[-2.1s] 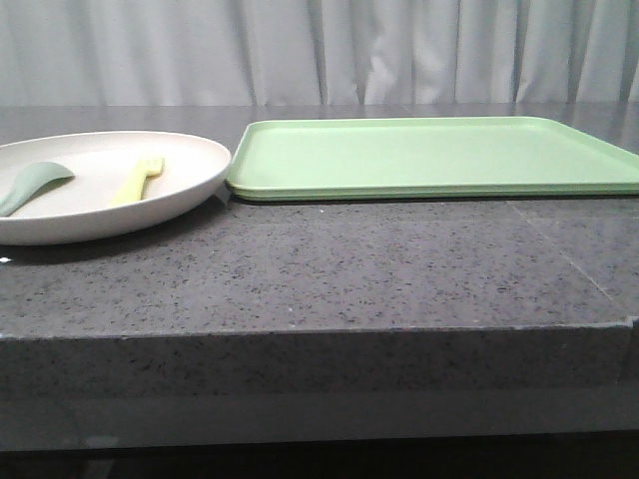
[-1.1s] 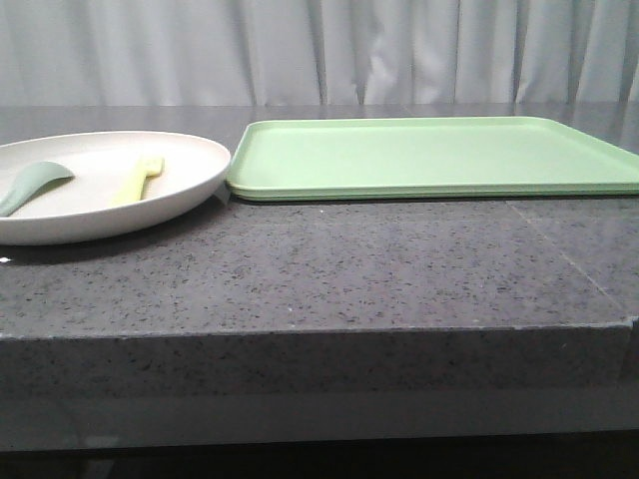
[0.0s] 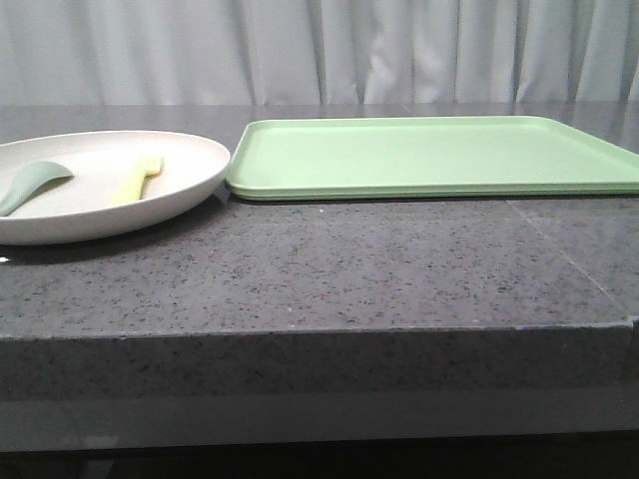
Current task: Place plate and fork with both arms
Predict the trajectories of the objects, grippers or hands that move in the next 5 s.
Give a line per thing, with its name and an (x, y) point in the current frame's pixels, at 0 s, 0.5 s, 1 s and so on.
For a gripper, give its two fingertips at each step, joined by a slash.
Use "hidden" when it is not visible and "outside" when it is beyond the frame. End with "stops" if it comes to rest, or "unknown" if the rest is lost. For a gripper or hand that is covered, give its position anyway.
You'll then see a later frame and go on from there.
cream round plate: (88, 187) (88, 187) (88, 187) (88, 187) (88, 187) (88, 187) (88, 187) (86, 183) (81, 177) (79, 160) (230, 120)
yellow plastic fork: (136, 183) (136, 183) (136, 183) (136, 183) (136, 183) (136, 183) (136, 183) (132, 182) (127, 180) (123, 168) (271, 128)
grey-green spoon: (28, 189) (28, 189) (28, 189) (28, 189) (28, 189) (28, 189) (28, 189) (26, 182) (21, 171) (20, 151) (172, 115)
robot's left gripper: outside outside outside outside outside outside outside outside outside outside (73, 78)/(76, 76)

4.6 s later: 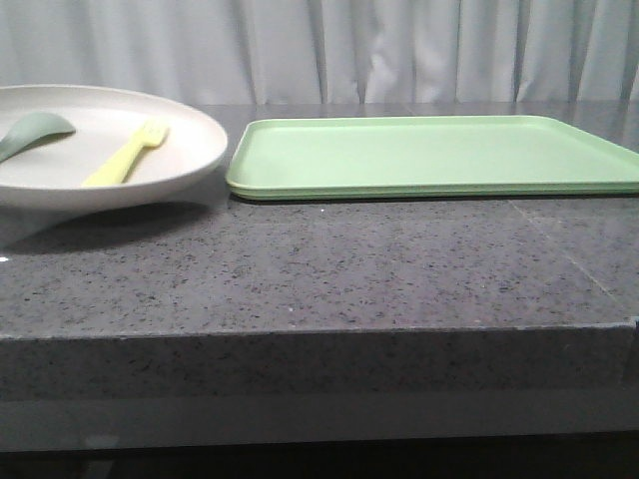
cream round plate: (81, 148) (263, 114) (416, 117) (418, 129) (414, 138) stops
yellow plastic fork: (125, 157) (304, 122) (447, 123) (447, 134) (443, 142) stops
grey-green spoon: (22, 138) (206, 110) (358, 116) (364, 128) (363, 136) stops
robot's left gripper: outside (125, 80)/(128, 79) (301, 113)/(303, 112) (303, 128)/(305, 126) (297, 132)/(312, 123) (277, 68)/(289, 63) outside outside outside outside outside
robot's right gripper: outside outside outside outside outside outside outside outside outside outside (459, 32)/(525, 47)

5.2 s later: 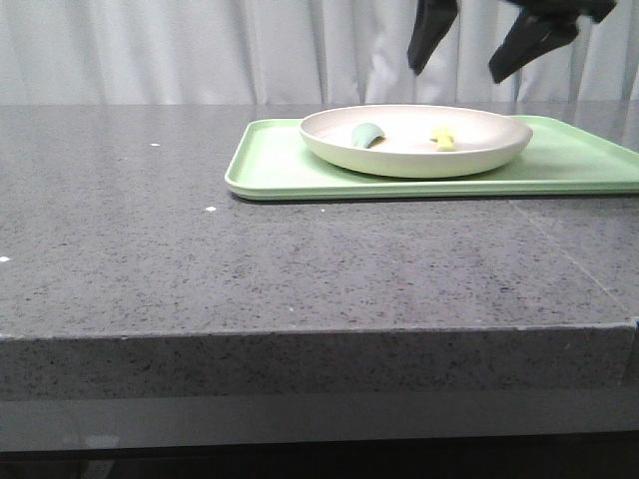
yellow plastic fork: (444, 144) (444, 144) (444, 144) (450, 143) (491, 123) (532, 103) (572, 84) (570, 113) (568, 141) (567, 153) (567, 153)
robot's right gripper: (433, 55)/(495, 68) (413, 115)/(469, 124) (429, 129)/(481, 137) (447, 133)/(463, 135) (448, 129)/(464, 131) (469, 63)/(485, 66) (561, 70)/(578, 72) (561, 134)/(575, 134) (559, 135)/(588, 135) (594, 10)/(630, 10) outside

